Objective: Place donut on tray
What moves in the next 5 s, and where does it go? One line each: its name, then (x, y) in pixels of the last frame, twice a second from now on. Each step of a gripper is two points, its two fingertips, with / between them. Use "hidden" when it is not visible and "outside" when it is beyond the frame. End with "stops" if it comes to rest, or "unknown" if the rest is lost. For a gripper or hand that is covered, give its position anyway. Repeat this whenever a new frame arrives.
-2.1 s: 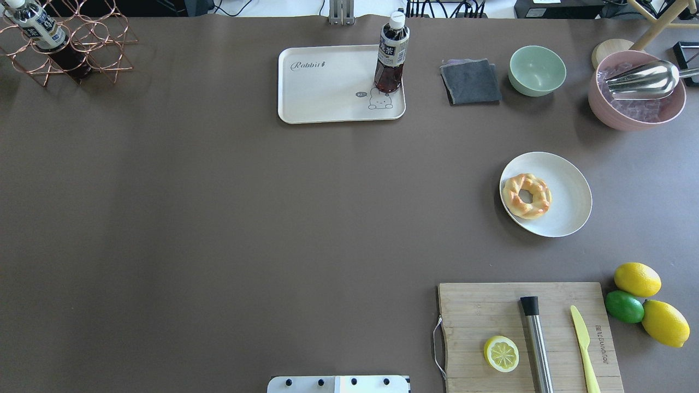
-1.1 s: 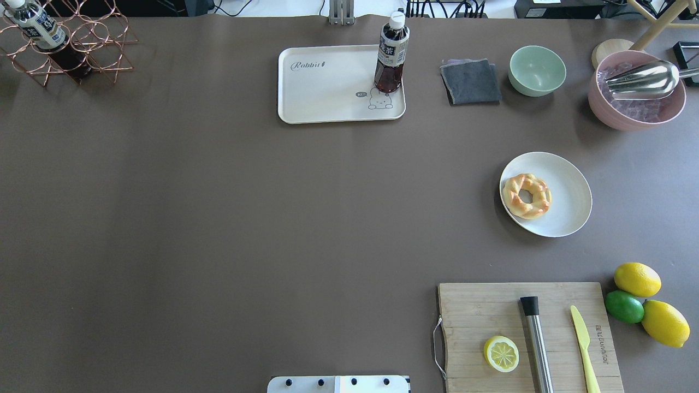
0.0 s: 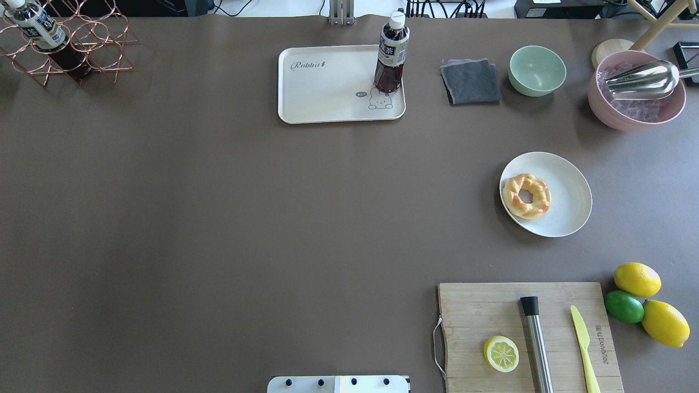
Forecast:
white round plate: (546, 194) (546, 194) (546, 194) (546, 194) (546, 194) (546, 194) (532, 189) (507, 181) (428, 143) (352, 122) (316, 115)
golden twisted donut: (526, 195) (526, 195) (526, 195) (526, 195) (526, 195) (526, 195) (512, 191) (489, 184) (412, 145) (337, 124) (302, 116)
robot's left gripper: outside outside outside outside outside outside outside outside/(5, 65) (31, 89)/(67, 74) (104, 110)/(141, 93) (174, 129)/(212, 109)
robot's right gripper: outside (647, 146)/(690, 138) (578, 157)/(615, 154) (577, 181)/(608, 179) (574, 195)/(597, 196) (578, 198)/(586, 198) (579, 197)/(580, 197) (549, 180)/(550, 180) (475, 146)/(477, 147) (392, 128)/(393, 129) (357, 123)/(358, 124)

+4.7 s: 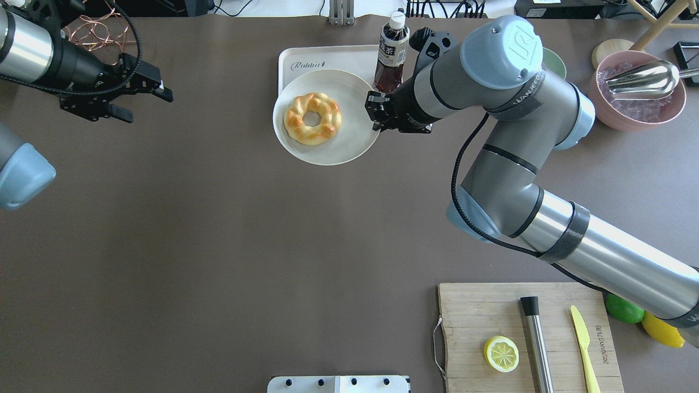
white round plate: (327, 117) (310, 114) (290, 110) (274, 108) (275, 108) (276, 108) (275, 112) (275, 114) (285, 92) (282, 61) (288, 47)
golden twisted donut: (312, 118) (296, 115) (278, 112) (262, 109) (262, 109) (262, 110) (260, 113) (259, 115) (273, 94) (271, 65) (279, 53)
robot's left gripper: (136, 117)/(173, 99) (189, 132)/(225, 113) (210, 137)/(241, 122) (220, 137)/(243, 126) (228, 135)/(236, 131) (231, 133)/(233, 132) (229, 134)/(231, 133) (224, 136)/(226, 135) (241, 110)/(242, 109) (240, 75)/(241, 74) (258, 69)/(259, 68)
robot's right gripper: (373, 126)/(375, 126) (348, 122)/(350, 123) (329, 120)/(331, 121) (325, 121)/(327, 122) (327, 120)/(329, 121) (328, 119)/(329, 120) (315, 114)/(332, 122) (300, 104)/(346, 125) (301, 104)/(351, 126) (308, 99)/(359, 123) (318, 101)/(369, 123)

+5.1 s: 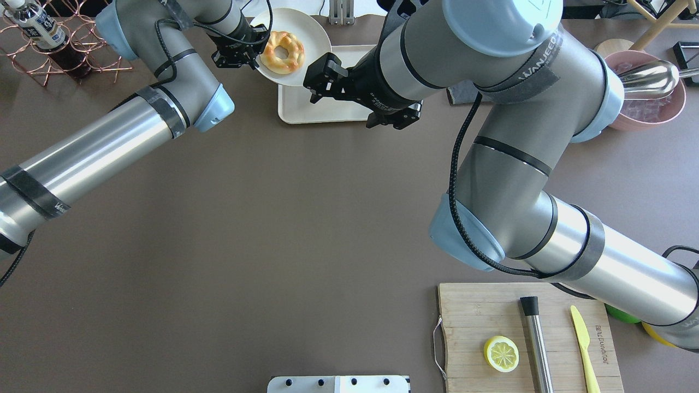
white round plate: (291, 47) (316, 59) (317, 68) stops
golden twisted donut: (282, 52) (314, 69) (319, 80) (320, 87) stops
robot's left gripper: (262, 71)/(263, 71) (285, 81)/(286, 80) (275, 82)/(287, 75) (225, 89)/(262, 72) (99, 80)/(148, 75) outside outside outside outside outside outside
robot's right gripper: (322, 103)/(372, 124) (338, 114)/(387, 132) (343, 117)/(392, 134) (384, 115)/(432, 124) (486, 100)/(535, 98) (647, 99)/(697, 84) outside outside outside stops

